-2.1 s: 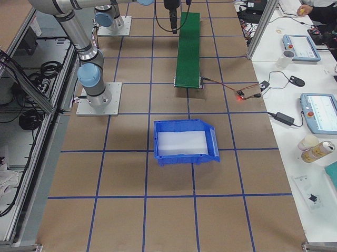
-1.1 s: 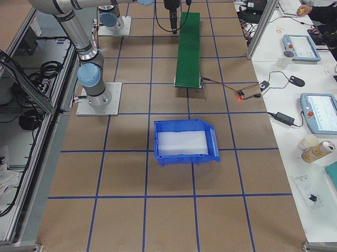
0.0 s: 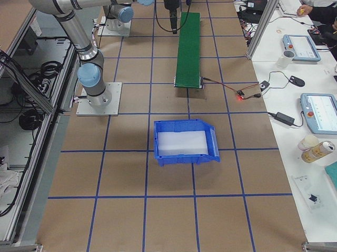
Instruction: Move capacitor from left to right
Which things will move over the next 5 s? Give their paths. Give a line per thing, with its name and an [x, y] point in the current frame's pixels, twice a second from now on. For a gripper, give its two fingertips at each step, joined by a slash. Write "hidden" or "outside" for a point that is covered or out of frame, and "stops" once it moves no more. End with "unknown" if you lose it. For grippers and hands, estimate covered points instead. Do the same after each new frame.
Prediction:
robot's left gripper: outside outside outside outside outside outside outside outside outside [191, 6]/[190, 8] [190, 11]/[190, 13]

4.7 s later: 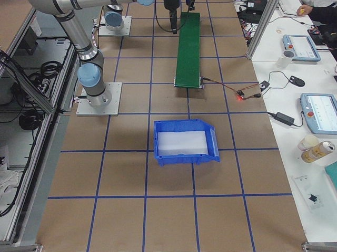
small dark cylindrical capacitor: [191, 9] [191, 12] [191, 15] [191, 17] hidden hidden hidden hidden hidden hidden hidden
robot's left gripper: [190, 9]/[190, 11] [190, 12]/[190, 14] [190, 14]/[190, 17] [189, 17]/[190, 19] [192, 13]/[193, 19] [187, 3]/[187, 9] outside outside outside outside outside
robot's right gripper: [175, 24]/[175, 34] [175, 24]/[175, 34] [175, 24]/[175, 34] [175, 24]/[175, 34] [177, 30]/[178, 40] [185, 45]/[186, 54] [186, 56]/[186, 67] [186, 58]/[187, 70] [187, 61]/[188, 73] stops

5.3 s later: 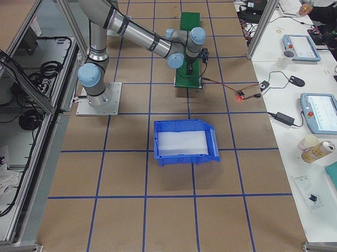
small dark cylindrical capacitor: [190, 73] [189, 74] [189, 74] [189, 74] [189, 74] [189, 74] [189, 73] [190, 72] [198, 76] [205, 88] [199, 121]
robot's right gripper: [187, 62]/[187, 74] [187, 62]/[187, 74] [186, 63]/[187, 75] [186, 63]/[187, 75] [187, 63]/[187, 74] [188, 62]/[187, 73] [188, 62]/[187, 74] [188, 68]/[187, 73] [198, 67]/[198, 71] [203, 88]/[205, 93] [195, 121]/[198, 126]

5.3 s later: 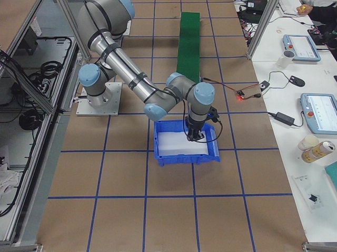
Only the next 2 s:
small dark cylindrical capacitor: [195, 138] [193, 145] [190, 149] stops
robot's right gripper: [190, 135]/[193, 140] [186, 138]/[190, 145] [183, 110]/[191, 123] [182, 60]/[188, 72] [177, 33]/[180, 43]

